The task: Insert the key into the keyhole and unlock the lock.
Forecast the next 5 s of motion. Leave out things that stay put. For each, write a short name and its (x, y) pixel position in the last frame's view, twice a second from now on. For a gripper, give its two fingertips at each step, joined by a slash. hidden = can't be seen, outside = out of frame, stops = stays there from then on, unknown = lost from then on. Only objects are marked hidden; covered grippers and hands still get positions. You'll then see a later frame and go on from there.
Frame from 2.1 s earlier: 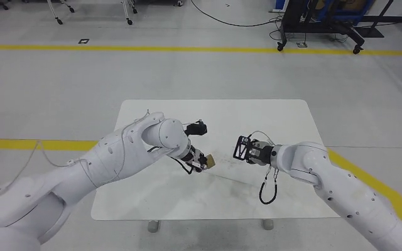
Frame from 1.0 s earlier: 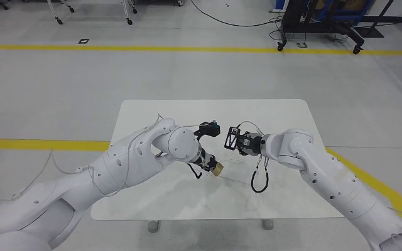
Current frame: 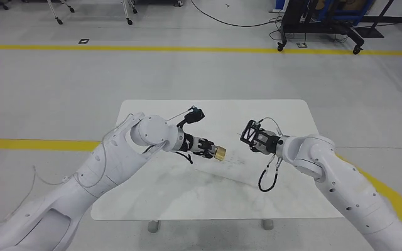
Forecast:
brass padlock: (217, 152) (217, 154) (218, 153) (214, 152) (210, 152) (210, 156) (208, 158) (206, 156) (204, 153) (203, 150) (202, 149)
small metal key: (241, 135) (237, 138) (231, 145) (223, 152) (231, 148) (238, 145) (236, 144) (231, 145) hidden hidden hidden
robot's left gripper: (217, 151)/(217, 151) (217, 154)/(218, 154) (217, 153)/(217, 152) (217, 150)/(217, 150) (214, 148)/(214, 148) (216, 155)/(216, 155) (214, 156)/(214, 156) (211, 155)/(211, 154) (209, 151)/(209, 150) stops
robot's right gripper: (242, 136)/(242, 136) (239, 140)/(239, 139) (230, 147)/(230, 147) (223, 154)/(223, 154) (230, 147)/(230, 146) (240, 147)/(240, 146) (238, 147)/(238, 147) (235, 146)/(235, 146) (222, 151)/(222, 151) (216, 157)/(216, 157) (211, 155)/(211, 155)

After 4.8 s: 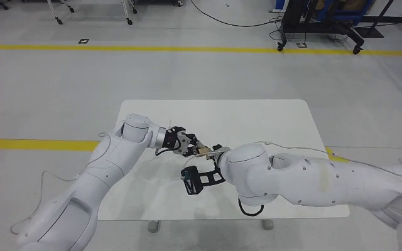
brass padlock: (203, 149) (202, 149) (201, 148) (201, 147) (201, 147) (201, 147) (200, 146) (199, 140) (193, 132) (195, 141) (196, 146)
robot's left gripper: (208, 149)/(209, 149) (210, 150)/(210, 149) (208, 148)/(208, 147) (208, 148)/(208, 147) (207, 147)/(207, 147) (207, 148)/(208, 147) (207, 147)/(207, 146) (205, 139)/(205, 138) (198, 130)/(198, 130) (197, 132)/(197, 132) (204, 147)/(204, 147)
robot's right gripper: (214, 157)/(214, 157) (209, 153)/(209, 153) (209, 152)/(209, 152) (212, 151)/(212, 151) (213, 149)/(213, 149) (211, 149)/(211, 149) (209, 153)/(209, 152) (206, 149)/(206, 149) (217, 147)/(217, 146) (219, 155)/(219, 154) (213, 156)/(213, 155)

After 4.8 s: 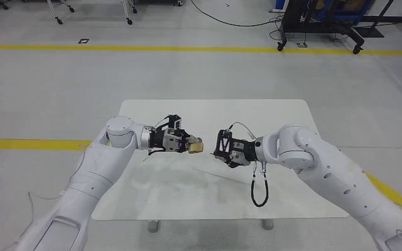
brass padlock: (195, 146) (197, 147) (199, 149) (200, 151) (200, 152) (202, 158) (201, 158) (199, 158) (197, 157) stops
robot's left gripper: (203, 143)/(203, 142) (206, 147)/(206, 147) (208, 148)/(208, 148) (208, 149)/(208, 149) (208, 150)/(208, 150) (208, 156)/(208, 156) (209, 158)/(209, 157) (208, 159)/(208, 158) stops
robot's right gripper: (215, 157)/(215, 157) (211, 156)/(211, 156) (207, 156)/(207, 155) (208, 153)/(209, 153) (211, 150)/(211, 149) (220, 147)/(220, 147) (210, 164)/(210, 164) (202, 164)/(202, 163) stops

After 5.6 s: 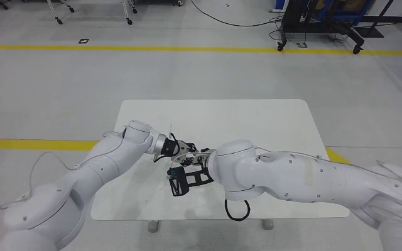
robot's left gripper: (207, 161)/(207, 160) (207, 160)/(208, 159) (207, 159)/(207, 159) (207, 159)/(207, 159) (208, 160)/(208, 159) (208, 159)/(208, 159) (207, 159)/(208, 158) (207, 159)/(207, 158) (207, 159)/(207, 158) (206, 157)/(206, 157) (204, 152)/(204, 151)
robot's right gripper: (201, 163)/(201, 162) (203, 161)/(203, 160) (204, 161)/(204, 160) (204, 161)/(204, 160) (203, 161)/(203, 161) (203, 162)/(203, 162) (202, 161)/(202, 161) (202, 161)/(202, 159) (204, 173)/(200, 147) (201, 175)/(203, 129) (220, 170)/(225, 129)

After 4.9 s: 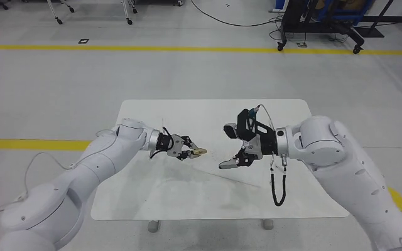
brass padlock: (197, 151) (200, 148) (199, 148) (198, 147) (198, 147) (197, 142) (196, 140) stops
small metal key: (204, 152) (207, 149) hidden hidden hidden hidden (203, 142) hidden hidden hidden (204, 141)
robot's left gripper: (204, 152)/(204, 152) (206, 148)/(206, 148) (205, 145)/(205, 145) (204, 146)/(204, 146) (204, 146)/(204, 145) (204, 141)/(204, 140) (201, 136)/(201, 136) stops
robot's right gripper: (220, 170)/(224, 130) (217, 177)/(219, 146) (208, 164)/(207, 156) (200, 157)/(200, 157) (200, 154)/(200, 154) (198, 151)/(200, 146) (200, 160)/(211, 135) (202, 156)/(210, 136) (204, 150)/(211, 135) (201, 145)/(206, 138) (204, 143)/(204, 143)

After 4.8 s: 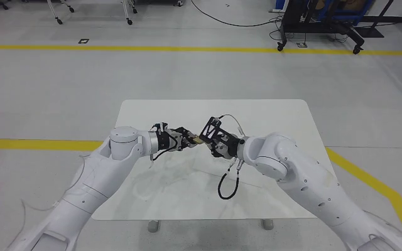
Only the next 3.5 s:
brass padlock: (196, 139) (197, 139) (198, 139) (198, 139) (201, 139) (216, 152) (217, 156) (216, 160)
small metal key: (203, 141) (205, 141) (206, 141) (207, 141) (209, 137) (224, 153) (225, 157) (224, 158)
robot's left gripper: (199, 136)/(199, 136) (199, 135)/(199, 134) (198, 135)/(198, 134) (198, 135)/(198, 135) (202, 138)/(202, 138) (218, 152)/(218, 151) (223, 154)/(223, 154) (205, 162)/(222, 158)
robot's right gripper: (205, 143)/(205, 142) (204, 142)/(204, 142) (206, 141)/(206, 141) (205, 138)/(206, 137) (220, 133)/(236, 122) (246, 111)/(260, 109) (273, 106)/(285, 107) (273, 106)/(285, 107)

